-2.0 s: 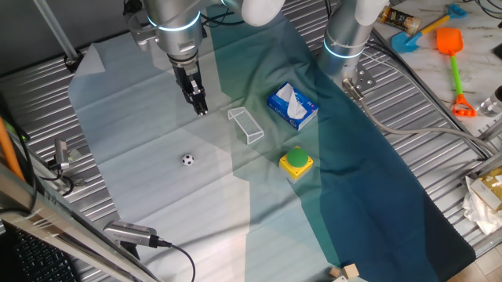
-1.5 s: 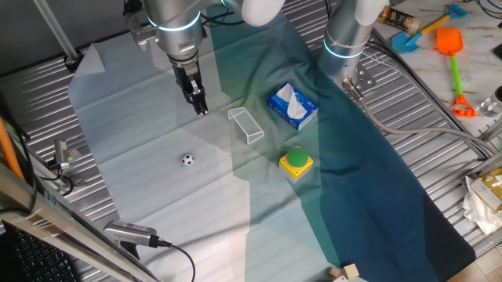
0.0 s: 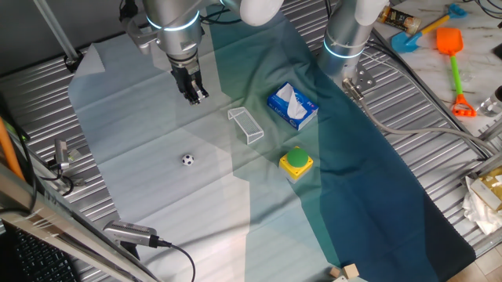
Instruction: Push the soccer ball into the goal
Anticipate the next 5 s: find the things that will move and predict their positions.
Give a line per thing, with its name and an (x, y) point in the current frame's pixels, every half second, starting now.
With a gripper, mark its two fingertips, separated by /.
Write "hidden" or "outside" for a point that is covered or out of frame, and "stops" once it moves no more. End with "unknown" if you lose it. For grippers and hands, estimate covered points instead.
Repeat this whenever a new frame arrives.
gripper: (195, 105)/(194, 104) (192, 111)/(192, 111) (169, 127)/(169, 127) (157, 147)/(157, 147) (160, 161)/(160, 161) (167, 163)/(167, 163) stops

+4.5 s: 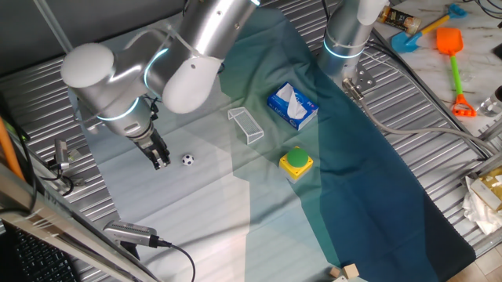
small black and white soccer ball: (187, 160) (187, 160) (187, 160) (187, 160) (187, 160) (192, 158) (197, 155) (212, 149) (218, 146) stops
gripper: (168, 163)/(168, 163) (168, 163)/(168, 163) (169, 164)/(169, 164) (170, 167)/(170, 167) (173, 169)/(173, 169) (179, 167)/(179, 167) (187, 164)/(187, 164) (202, 147)/(202, 147) stops

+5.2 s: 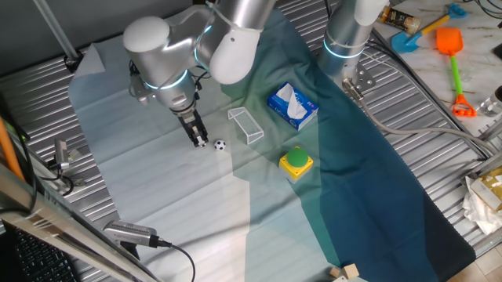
small black and white soccer ball: (220, 145) (220, 145) (220, 145) (220, 145) (220, 145) (220, 145) (222, 144) (226, 142) (229, 141) stops
gripper: (204, 146)/(204, 146) (204, 146)/(204, 146) (204, 146)/(204, 146) (204, 146)/(204, 146) (205, 147)/(205, 147) (211, 150)/(211, 150) (215, 150)/(215, 150) (219, 148)/(219, 148) (220, 144)/(220, 144) stops

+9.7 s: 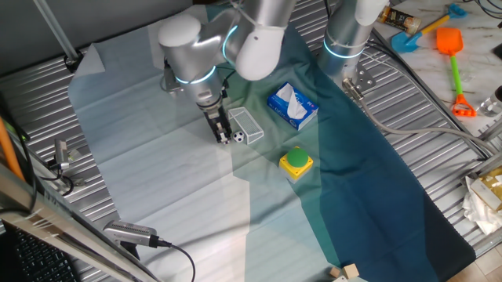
gripper: (229, 144)/(229, 144) (230, 141)/(230, 141) (230, 142)/(230, 142) (230, 142)/(230, 142) (230, 140)/(230, 140) (231, 134)/(231, 134) (234, 126)/(234, 126) (234, 125)/(234, 125) (234, 124)/(234, 124) (233, 122)/(233, 122) (231, 120)/(231, 120)

